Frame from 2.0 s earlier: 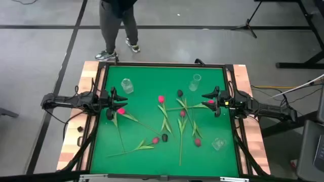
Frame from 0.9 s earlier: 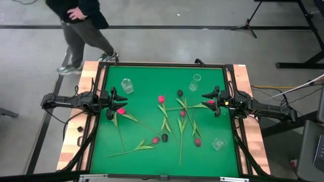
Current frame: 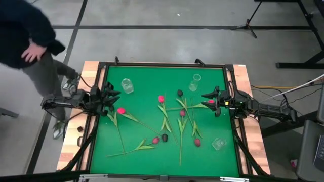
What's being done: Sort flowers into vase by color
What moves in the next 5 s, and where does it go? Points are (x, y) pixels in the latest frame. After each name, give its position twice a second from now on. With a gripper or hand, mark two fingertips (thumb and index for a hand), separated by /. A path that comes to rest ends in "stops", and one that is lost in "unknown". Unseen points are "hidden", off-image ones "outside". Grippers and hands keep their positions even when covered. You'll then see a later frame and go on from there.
bright pink tulip: (136, 120) (136, 120) (136, 120) (136, 120) (136, 120) (136, 120) (136, 120) (136, 120) (136, 120) (136, 119) (139, 113)
bright pink tulip: (166, 114) (166, 114) (166, 114) (166, 114) (166, 114) (166, 114) (166, 114) (166, 114) (166, 114) (168, 110) (172, 106)
black tulip: (165, 122) (165, 122) (165, 122) (165, 122) (165, 122) (165, 122) (165, 122) (165, 122) (165, 121) (167, 117) (172, 109)
human hand: (23, 52)/(22, 57) (1, 92)/(0, 99) (0, 132)/(0, 140) outside outside outside outside outside outside outside outside
robot's left gripper: (120, 93)/(119, 97) (117, 91)/(116, 95) (124, 91)/(124, 94) (136, 97)/(135, 101) (137, 108)/(138, 111) (134, 120)/(133, 124) (135, 118)/(134, 122) (136, 116)/(136, 120) (135, 117)/(134, 121) (135, 119)/(135, 119) (140, 116)/(140, 116)

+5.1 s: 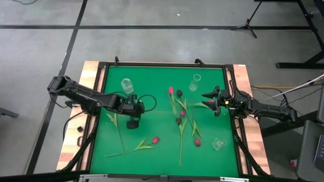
bright pink tulip: (140, 111) (139, 97) (144, 89) (151, 82) (154, 83) (158, 83) (159, 85) stops
black tulip: (174, 106) (181, 95) stops
bright pink tulip: (194, 105) (195, 98) stops
robot's left gripper: (141, 111)/(141, 112) (141, 96)/(141, 97) (146, 86)/(146, 86) (155, 86)/(155, 86) (157, 88)/(156, 88) (160, 87)/(160, 87) (160, 90)/(160, 90) (160, 90)/(160, 89) (160, 90)/(160, 90) (161, 91)/(161, 91) (163, 88)/(161, 88)
robot's right gripper: (202, 102)/(202, 96) (202, 99)/(203, 93) (202, 90)/(202, 85) (173, 94)/(173, 89) (163, 100)/(164, 95) (161, 100)/(162, 95) (161, 100)/(162, 95) (160, 102)/(161, 97) (161, 100)/(161, 100) stops

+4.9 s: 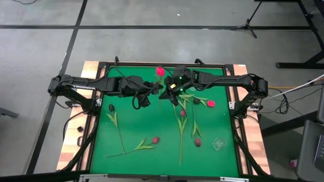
bright pink tulip: (160, 86) (160, 87) (159, 86) (159, 86) (159, 86) (160, 86) (160, 86) (160, 84) (164, 73) (187, 51) (199, 45)
robot's left gripper: (163, 88)/(161, 88) (163, 89)/(161, 89) (162, 88)/(161, 88) (162, 88)/(160, 88) (161, 88)/(160, 88) (161, 89)/(160, 90) (162, 88)/(161, 89) (161, 84)/(159, 86) (159, 80)/(157, 85) (155, 75)/(156, 82) (141, 71)/(140, 77)
robot's right gripper: (159, 98)/(159, 98) (160, 98)/(160, 98) (160, 99)/(160, 98) (160, 99)/(160, 98) (160, 99)/(160, 98) (160, 99)/(160, 99) (160, 99)/(160, 98) (159, 98)/(159, 98) (159, 86)/(159, 86) (178, 57)/(178, 57) (198, 58)/(198, 58)

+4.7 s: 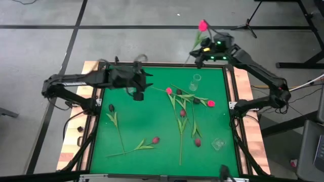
bright pink tulip: (196, 41) (201, 48) (207, 54) (208, 59) (204, 64) (199, 67) stops
robot's left gripper: (152, 76)/(152, 83) (133, 71)/(133, 77) (129, 74)/(130, 80) (129, 71)/(130, 77) (128, 69)/(130, 74) (128, 68)/(130, 73) (150, 79)/(151, 83) (153, 96)/(154, 100) (144, 91)/(144, 96) (143, 88)/(144, 93) (143, 88)/(144, 93)
robot's right gripper: (191, 54)/(191, 53) (200, 61)/(201, 61) (205, 66)/(205, 65) (202, 68)/(202, 68) (201, 71)/(202, 70) (200, 73)/(203, 70) (202, 74)/(205, 71) (201, 81)/(203, 78) (188, 99)/(190, 96) (176, 106)/(180, 103) (173, 105)/(177, 101)

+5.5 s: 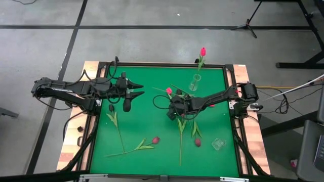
bright pink tulip: (174, 106) (174, 106) (174, 106) (174, 106) (174, 106) (174, 106) (171, 104) (169, 101) (169, 93) (177, 77) (195, 64)
black tulip: (179, 96) (179, 96) (179, 96) (179, 96) (179, 96) (179, 96) (180, 95) (180, 95) (179, 94) (173, 94) (170, 95)
robot's left gripper: (143, 87)/(144, 92) (135, 91)/(134, 96) (127, 90)/(126, 95) (129, 90)/(129, 95) (129, 85)/(129, 91) stops
robot's right gripper: (172, 107)/(176, 103) (167, 104)/(171, 100) (178, 99)/(182, 96) (174, 103)/(178, 101) (173, 107)/(177, 104) (173, 108)/(176, 105) (175, 107)/(175, 106) (167, 102)/(168, 102) (169, 93)/(169, 93) (172, 80)/(172, 80) (198, 62)/(198, 62)

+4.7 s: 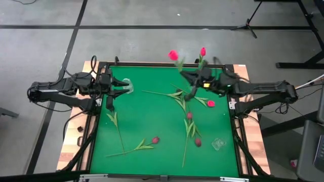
bright pink tulip: (182, 69) (204, 60) (207, 60) (203, 65) (199, 71) (184, 77) (184, 79) (183, 80) (183, 81) (183, 82) (182, 83)
robot's left gripper: (129, 85)/(129, 90) (129, 85)/(129, 90) (136, 87)/(136, 92) (146, 91)/(146, 96) (167, 94)/(166, 99) (174, 92)/(173, 96) (178, 84)/(177, 89) (183, 88)/(182, 93) (185, 85)/(184, 89) (184, 89)/(183, 93) (185, 93)/(185, 97)
robot's right gripper: (181, 71)/(181, 71) (207, 60)/(207, 60) (206, 62)/(206, 62) (202, 67)/(202, 67) (198, 73)/(198, 73) (185, 79)/(185, 79) (184, 82)/(184, 81) (184, 82)/(184, 81) (184, 82)/(184, 82) stops

